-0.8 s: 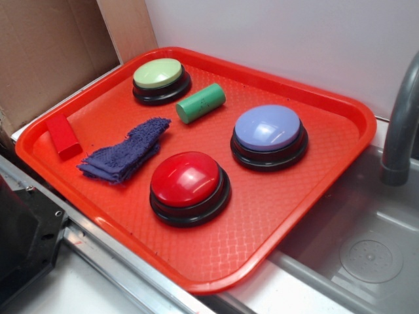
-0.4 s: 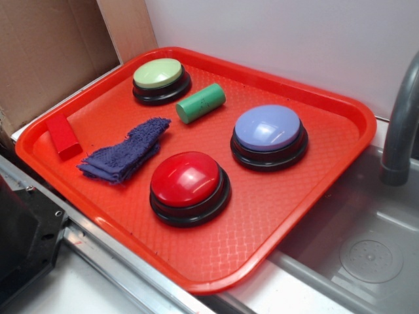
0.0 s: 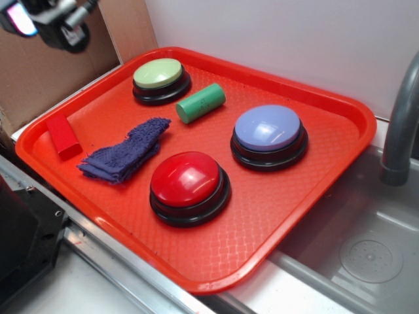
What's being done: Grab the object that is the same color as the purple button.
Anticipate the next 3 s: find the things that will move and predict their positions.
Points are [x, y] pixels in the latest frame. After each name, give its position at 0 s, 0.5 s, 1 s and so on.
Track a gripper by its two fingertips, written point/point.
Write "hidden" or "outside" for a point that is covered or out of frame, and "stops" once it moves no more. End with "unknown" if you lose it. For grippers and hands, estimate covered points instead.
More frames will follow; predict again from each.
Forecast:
purple folded cloth: [124, 152] [124, 152] [124, 152] [124, 154] [121, 158] [107, 127] [90, 61]
robot's right gripper: [38, 33]/[75, 44] [80, 85]/[123, 96] [116, 120]/[159, 126] [134, 149]/[176, 155] [138, 155]/[167, 158] [130, 127]/[147, 131] [119, 54]/[135, 58]

